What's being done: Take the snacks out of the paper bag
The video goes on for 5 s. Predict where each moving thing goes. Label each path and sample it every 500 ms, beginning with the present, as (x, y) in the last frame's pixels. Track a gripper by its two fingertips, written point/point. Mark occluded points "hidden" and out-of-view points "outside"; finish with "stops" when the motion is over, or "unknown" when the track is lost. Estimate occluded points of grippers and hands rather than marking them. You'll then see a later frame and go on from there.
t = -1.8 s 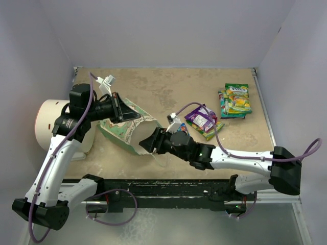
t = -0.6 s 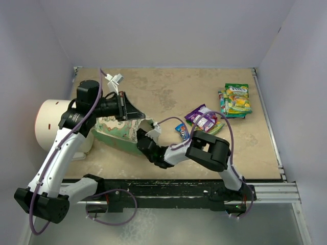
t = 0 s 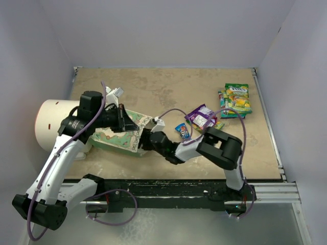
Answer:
green patterned paper bag: (121, 132) (123, 133) (122, 133) (121, 130) (121, 127) (123, 126) (125, 123) (124, 119) (121, 114) (124, 123) (130, 136)
robot's left gripper: (139, 128)/(139, 128) (137, 126)/(137, 126) (141, 119)/(141, 119) (144, 107)/(144, 107) (156, 103)/(156, 103) (166, 120)/(166, 120) (171, 125)/(171, 125) (171, 120)/(171, 120) (168, 127)/(168, 127) (160, 133)/(160, 133) (151, 132)/(151, 132)
robot's right gripper: (131, 141)/(141, 141) (154, 144)/(164, 141) (151, 143)/(160, 143) (144, 139)/(147, 140) (143, 137)/(143, 137) (141, 137)/(141, 137) (140, 134)/(140, 134) (138, 132)/(139, 132) (137, 130)/(138, 130) (144, 132)/(144, 132) (153, 137)/(159, 138)

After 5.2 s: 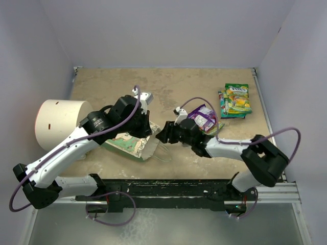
red snack packet: hidden hidden hidden hidden hidden hidden hidden (168, 140) (197, 120) (230, 91) (232, 92)
robot's left gripper: (152, 133)/(152, 133) (152, 132)/(152, 132) (152, 133)/(152, 133) (154, 135)/(154, 135) (150, 135)/(150, 135) (149, 134)/(149, 134) (149, 131)/(149, 131) (148, 116)/(148, 116) (147, 114)/(147, 114) (151, 114)/(151, 114) (154, 116)/(154, 116)
robot's right gripper: (156, 137)/(163, 135) (145, 156)/(150, 144) (136, 152)/(142, 135) (132, 150)/(139, 136) (138, 147)/(142, 140) (142, 144)/(145, 139) (152, 143)/(155, 140) (169, 144)/(172, 140) (196, 123)/(199, 122) (231, 93)/(234, 93) (237, 92)/(239, 93)

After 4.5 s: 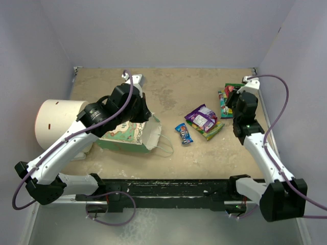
green patterned paper bag: (129, 132) (130, 133) (131, 134) (132, 135) (133, 135) (140, 136) (154, 138) (156, 141) stops
robot's left gripper: (151, 114)/(151, 114) (154, 116)/(154, 116) (153, 116)/(153, 116) (154, 116)/(154, 116) (155, 116)/(155, 116) (160, 106)/(160, 106) (151, 113)/(151, 113) (136, 125)/(143, 124) (115, 114)/(134, 112) (87, 70)/(111, 68) (75, 68)/(100, 67)
robot's right gripper: (230, 93)/(234, 94) (237, 92)/(239, 93) (234, 91)/(236, 92) (231, 91)/(239, 94) (233, 89)/(246, 92) (218, 78)/(236, 80) (208, 70)/(225, 72) (199, 81)/(216, 80) (200, 78)/(218, 77) (220, 69)/(242, 67) (231, 68)/(254, 70)

